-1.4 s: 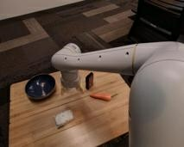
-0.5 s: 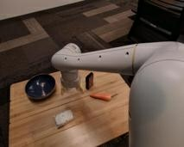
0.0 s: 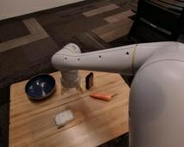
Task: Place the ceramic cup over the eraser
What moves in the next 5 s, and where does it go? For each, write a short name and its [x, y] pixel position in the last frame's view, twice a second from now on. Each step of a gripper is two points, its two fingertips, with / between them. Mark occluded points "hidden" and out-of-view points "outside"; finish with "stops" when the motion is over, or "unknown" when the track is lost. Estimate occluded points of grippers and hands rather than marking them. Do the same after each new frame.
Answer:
robot's right gripper: [65, 96]/[83, 95] [65, 96]/[83, 95] [65, 96]/[83, 95] [65, 96]/[83, 95] [65, 96]/[83, 95] [65, 96]/[83, 95] [65, 96]/[83, 95] [64, 95]/[81, 92] [63, 88]/[79, 84] [59, 84]/[75, 78] [58, 84]/[74, 78]

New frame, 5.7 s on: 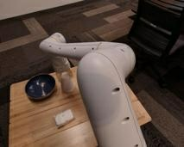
white ceramic cup: [67, 82] [67, 78] [74, 73] [81, 68] [88, 63] [91, 66] [91, 67] [90, 69] [88, 73] [88, 77] [88, 81]
robot's right gripper: [63, 82]/[68, 80] [66, 76]/[67, 76] [71, 65]/[72, 64] [80, 58]/[82, 58] [89, 62]/[90, 61] [91, 64]/[92, 64] [91, 65]/[92, 65] [91, 67]/[92, 67] [88, 71]/[89, 71] [90, 78]/[91, 78] [88, 79]/[89, 79]

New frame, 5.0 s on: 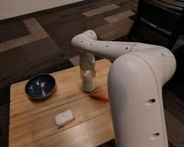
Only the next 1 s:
robot's right gripper: [88, 79]/[89, 79] [87, 81]/[91, 80] [80, 82]/[97, 78]

